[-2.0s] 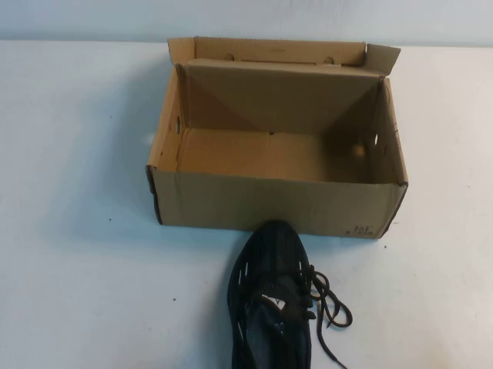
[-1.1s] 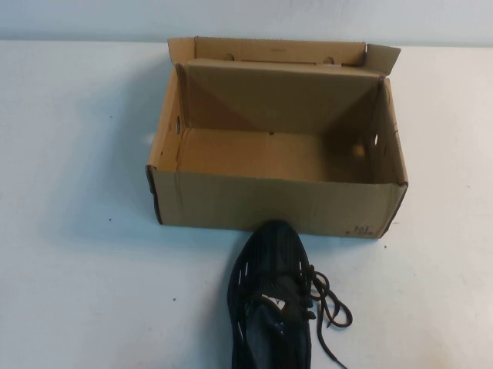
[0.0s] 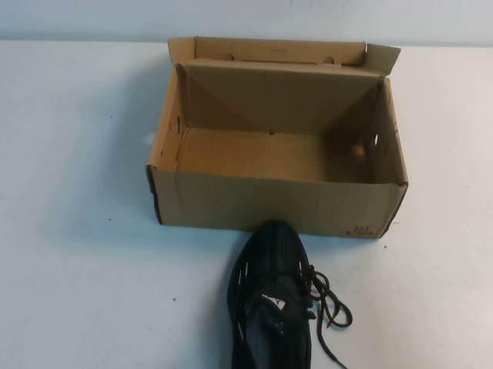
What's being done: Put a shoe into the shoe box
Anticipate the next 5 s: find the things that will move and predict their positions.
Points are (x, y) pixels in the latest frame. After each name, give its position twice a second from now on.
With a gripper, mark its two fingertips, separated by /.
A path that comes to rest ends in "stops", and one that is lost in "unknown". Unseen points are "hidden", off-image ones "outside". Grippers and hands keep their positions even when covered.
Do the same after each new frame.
black shoe: (270, 304) (270, 304) (270, 304) (270, 304) (270, 304) (270, 304) (270, 304) (263, 309) (244, 323) (248, 321) (248, 321)
robot's left gripper: outside outside outside outside outside outside outside outside outside outside (51, 335)/(51, 335)
robot's right gripper: outside outside outside outside (369, 267)/(377, 255) (285, 314)/(303, 275) (272, 319)/(284, 292) (257, 305)/(258, 303) (236, 302)/(240, 301) (210, 300)/(239, 284) (220, 268)/(246, 238)

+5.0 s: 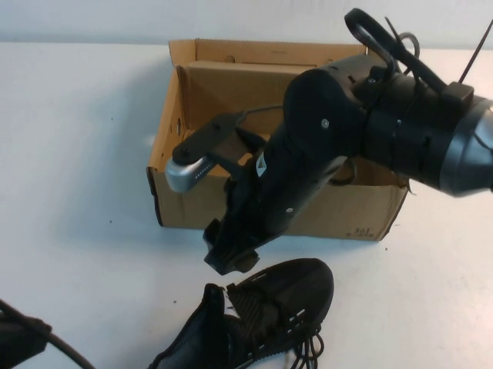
black shoe: (248, 321) (248, 321) (248, 321) (248, 321) (225, 310) (157, 281) (142, 239) (137, 227) (136, 231) (145, 241) (140, 255)
robot's left gripper: (47, 334)/(47, 334) (57, 330)/(57, 330) (57, 325)/(57, 325) (58, 324)/(58, 324) (58, 323)/(58, 323) (52, 285)/(96, 322) (62, 213)/(109, 283) (73, 195)/(118, 264) (104, 199)/(137, 246) (119, 221)/(124, 229) (122, 232)/(127, 241)
robot's right gripper: (217, 268)/(244, 239) (229, 302)/(245, 263) (215, 310)/(237, 273) (221, 329)/(248, 293) (247, 317)/(251, 312) (193, 255)/(195, 253) (183, 191)/(186, 190) (180, 185)/(182, 183) (176, 188)/(178, 187) (176, 192)/(181, 189) (152, 180)/(181, 138)

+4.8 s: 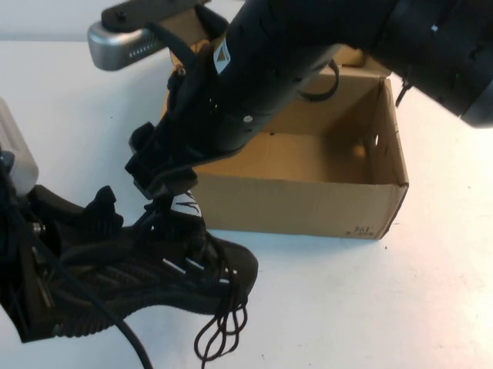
black shoe: (140, 269) (140, 228) (185, 174) (191, 180) (190, 177) (187, 170) (184, 164) (212, 111) (249, 45) (266, 63) (280, 97)
robot's left gripper: (123, 234)/(128, 242) (117, 200)/(121, 210) (153, 137)/(157, 148) (163, 141)/(166, 153) (168, 141)/(170, 153) (167, 140)/(169, 152) (155, 98)/(167, 132) (127, 32)/(170, 96) (110, 39)/(156, 96) (107, 43)/(155, 98) (108, 45)/(155, 100)
robot's right gripper: (147, 191)/(188, 162) (195, 153)/(208, 97) (250, 146)/(260, 92) (278, 187)/(283, 130) (245, 207)/(251, 155) (241, 190)/(242, 185) (244, 164)/(244, 160) (303, 129)/(304, 126) (292, 42)/(293, 39) (295, 54)/(296, 51) (291, 99)/(292, 97)

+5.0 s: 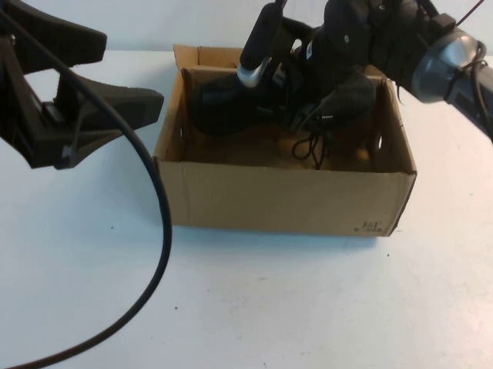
black shoe: (280, 97) (264, 116) (259, 125) (268, 127) (276, 130) (277, 126) (285, 147) (287, 152) stops
robot's left gripper: (108, 45)/(155, 100) (109, 46)/(155, 101) (110, 49)/(156, 103) (113, 55)/(158, 109) (113, 57)/(158, 111) (117, 64)/(160, 118) (118, 66)/(161, 121) (118, 67)/(161, 123) (119, 70)/(161, 125) (164, 114)/(168, 118) (245, 148)/(245, 148)
robot's right gripper: (291, 99)/(292, 97) (287, 112)/(288, 111) (282, 114)/(283, 112) (282, 115)/(283, 113) (294, 120)/(295, 118) (293, 116)/(294, 114) (290, 114)/(294, 109) (292, 107)/(295, 104) (286, 156)/(286, 156) (293, 170)/(293, 170) (286, 171)/(286, 171)

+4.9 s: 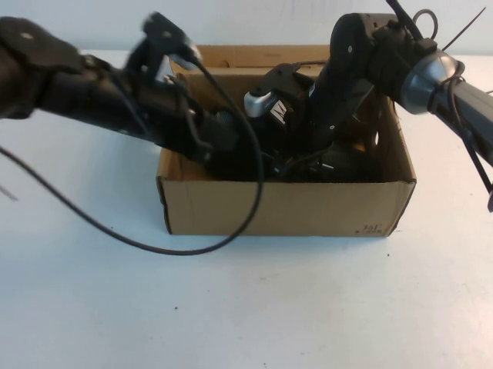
black shoe: (287, 152) (287, 155) (284, 154) (281, 152) (278, 150) stops
robot's left gripper: (236, 131)/(236, 131) (249, 180)/(249, 180) (250, 187)/(250, 187) (250, 187)/(250, 187) (239, 77)/(239, 77) (70, 64)/(70, 64) outside outside outside outside outside
robot's right gripper: (286, 171)/(286, 171) (291, 177)/(291, 177) (291, 151)/(291, 151) (291, 146)/(291, 146) (309, 44)/(309, 44) outside outside outside outside outside outside

